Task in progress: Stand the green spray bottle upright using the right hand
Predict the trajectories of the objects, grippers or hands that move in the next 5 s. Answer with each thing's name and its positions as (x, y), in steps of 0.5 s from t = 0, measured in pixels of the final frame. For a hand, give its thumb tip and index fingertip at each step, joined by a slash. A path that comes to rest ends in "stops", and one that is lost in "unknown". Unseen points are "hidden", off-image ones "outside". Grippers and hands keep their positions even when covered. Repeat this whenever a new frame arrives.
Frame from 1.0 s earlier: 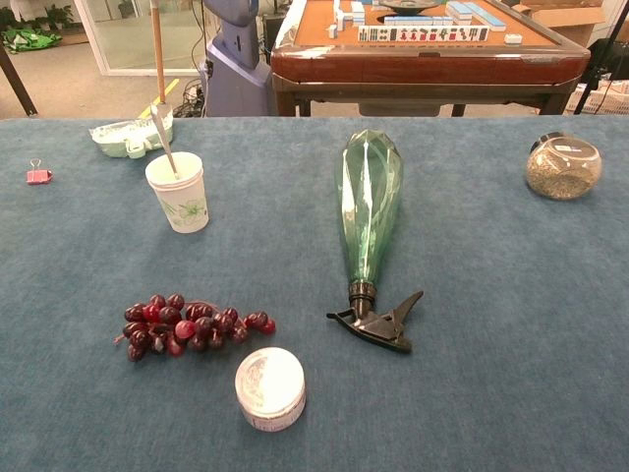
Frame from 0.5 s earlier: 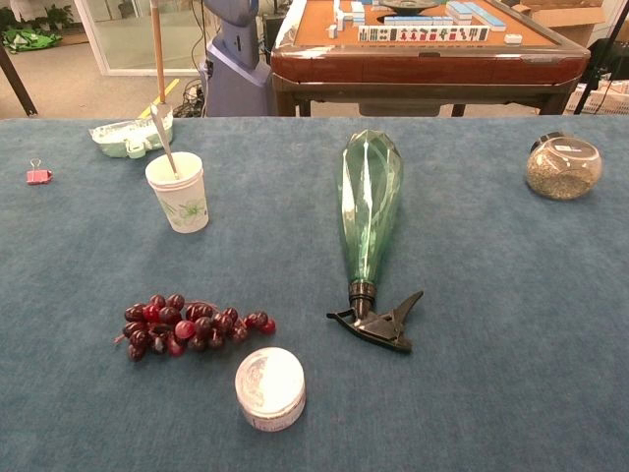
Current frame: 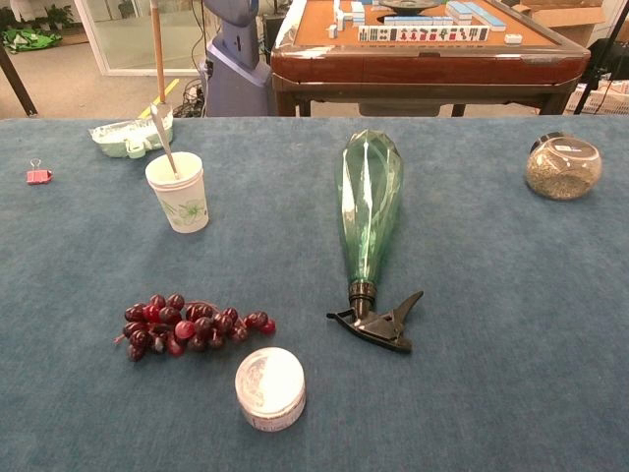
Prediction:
right robot hand: outside (627, 147)/(597, 144) (575, 135)/(514, 145) (441, 127)/(393, 148) (386, 135)/(353, 154) (368, 133)/(341, 152) (407, 140)/(377, 138) (406, 183)/(362, 146) (380, 240)/(319, 200) (362, 262)/(302, 231) (351, 262)/(300, 237)

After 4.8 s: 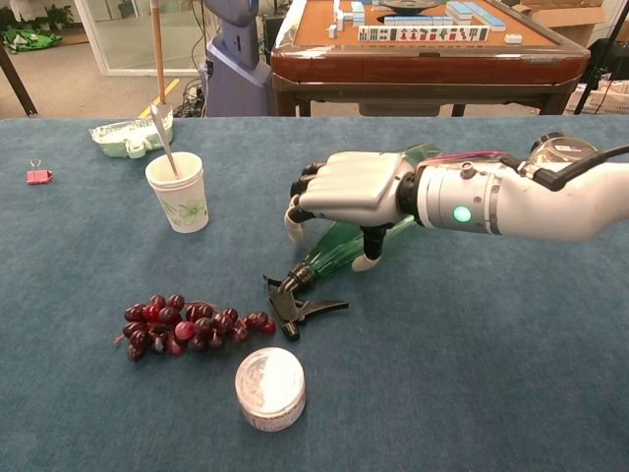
green spray bottle: (365, 224) (365, 216) (377, 193) (402, 155) (410, 135) (397, 136) (394, 140) (398, 144) stops
right robot hand: (354, 267)/(297, 241) (347, 253)/(305, 232) (349, 215)/(321, 192) (376, 144)/(364, 105) (396, 97)/(393, 53) (394, 89)/(390, 56) (392, 107)/(393, 66) (404, 112)/(403, 62) (418, 117)/(418, 52) (468, 148)/(444, 48) outside

